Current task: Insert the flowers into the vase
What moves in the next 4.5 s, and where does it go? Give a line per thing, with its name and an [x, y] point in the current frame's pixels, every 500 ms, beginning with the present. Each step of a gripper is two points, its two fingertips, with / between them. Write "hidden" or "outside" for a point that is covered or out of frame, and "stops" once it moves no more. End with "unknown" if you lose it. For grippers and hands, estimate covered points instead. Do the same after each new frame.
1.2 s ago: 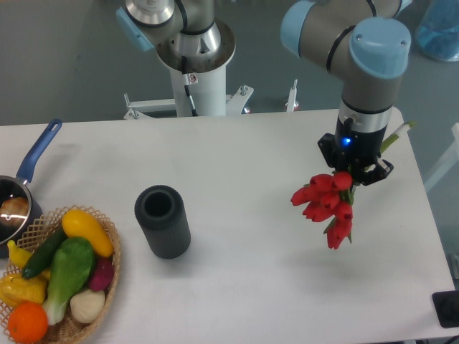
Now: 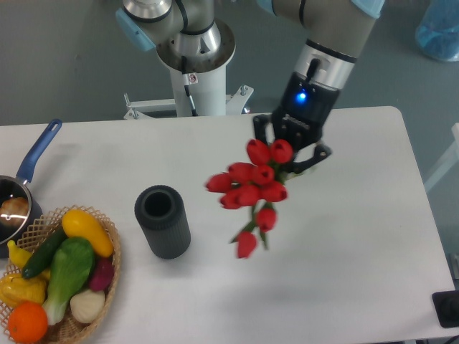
red tulip bouquet: [255, 189] [205, 164] [174, 138] [167, 144] [160, 149] [154, 162] [150, 184] [146, 197] [148, 202] [149, 203]
gripper: [272, 184]/[270, 183] [212, 169]/[211, 167] [177, 148]/[175, 146] [159, 157]/[155, 152] [155, 158]/[151, 153] [157, 168]/[152, 160] [158, 192]/[150, 181] [154, 207]/[143, 192] [171, 216]/[144, 178] [203, 210]/[173, 177]

